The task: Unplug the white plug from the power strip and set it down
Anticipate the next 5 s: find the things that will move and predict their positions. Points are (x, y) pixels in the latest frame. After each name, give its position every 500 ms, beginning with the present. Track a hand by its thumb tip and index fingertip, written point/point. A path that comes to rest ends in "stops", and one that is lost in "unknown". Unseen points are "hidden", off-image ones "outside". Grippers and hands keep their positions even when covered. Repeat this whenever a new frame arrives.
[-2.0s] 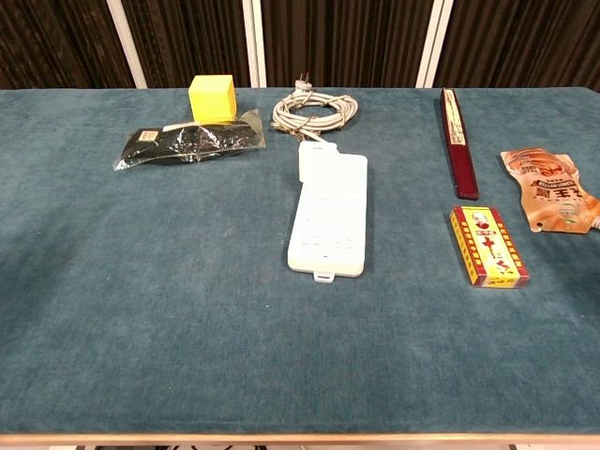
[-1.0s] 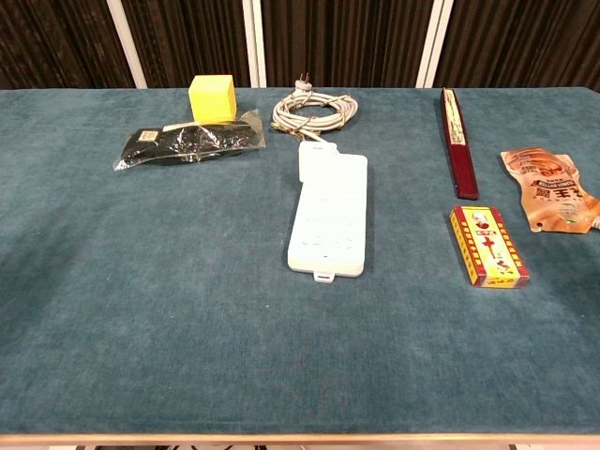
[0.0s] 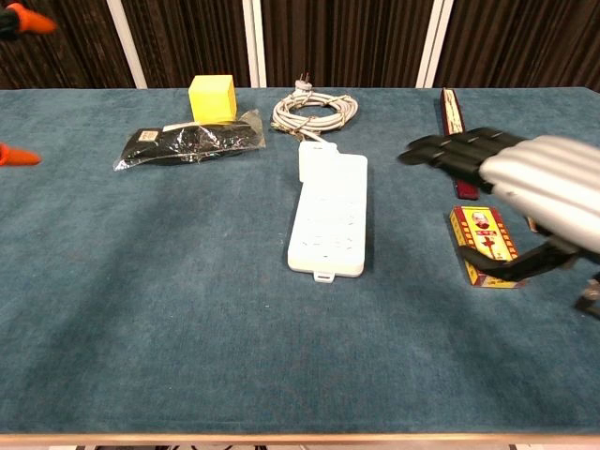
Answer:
left hand: (38, 159)/(53, 26) (170, 133)/(198, 23) (263, 148)/(296, 54) (300, 170)/(334, 86) (308, 179)/(340, 104) (310, 190)/(338, 131) (312, 197)/(336, 146) (315, 196)/(336, 150) (317, 193)/(336, 152) (316, 186)/(335, 152) (317, 186)/(335, 152)
right hand: (461, 251)/(398, 158) (396, 265)/(341, 184) (374, 269)/(325, 195) (362, 290)/(314, 222) (358, 306)/(311, 241) (359, 308)/(312, 242) (362, 307)/(315, 242) (365, 304)/(319, 240) (371, 300)/(325, 237) stops

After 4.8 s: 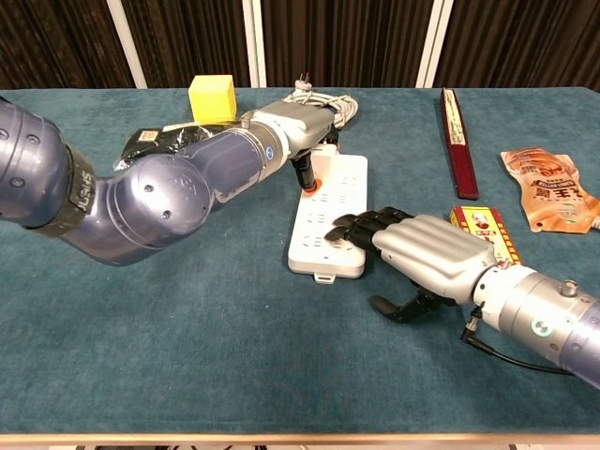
white plug: (319, 164) (319, 164) (320, 163) (319, 161) (323, 159) (326, 157) (327, 155) (329, 155) (335, 155) (331, 154) (330, 152)
left hand: (317, 186)/(335, 152) (318, 186)/(335, 152) (319, 185)/(335, 151) (317, 182)/(333, 148) (321, 179)/(337, 144) (323, 177)/(339, 142) (324, 175)/(340, 140) (326, 173)/(342, 139) (331, 174)/(347, 140) (327, 172)/(341, 137) (327, 168)/(341, 135)
right hand: (371, 300)/(324, 237) (373, 300)/(327, 236) (376, 302)/(329, 237) (374, 301)/(326, 238) (372, 302)/(325, 239) (369, 303)/(323, 240) (365, 302)/(319, 241) (363, 302)/(316, 242) (360, 304)/(314, 244) stops

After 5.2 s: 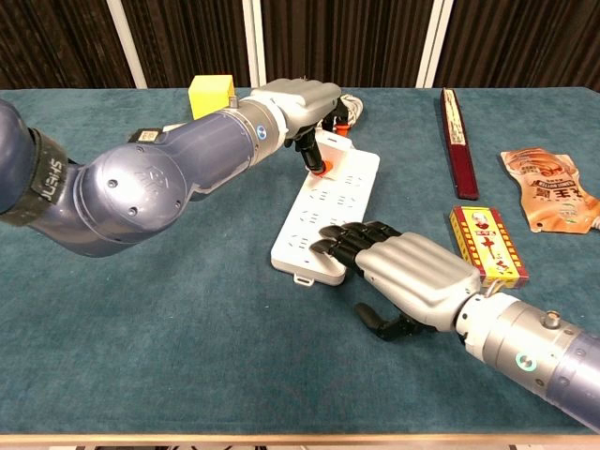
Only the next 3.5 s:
white plug: (330, 151) (313, 139) (303, 107) (261, 115) (207, 163) (147, 211) (146, 206) (155, 205)
left hand: (328, 167)/(342, 134) (311, 151)/(322, 116) (305, 118)/(314, 82) (263, 128)/(274, 91) (206, 173)/(220, 135) (129, 210)/(147, 157) (89, 209)/(109, 123) outside
right hand: (356, 307)/(310, 247) (354, 311)/(306, 253) (349, 326)/(297, 261) (381, 206)/(338, 123) (479, 148)/(444, 60) (538, 145)/(507, 52) (586, 142)/(562, 37) outside

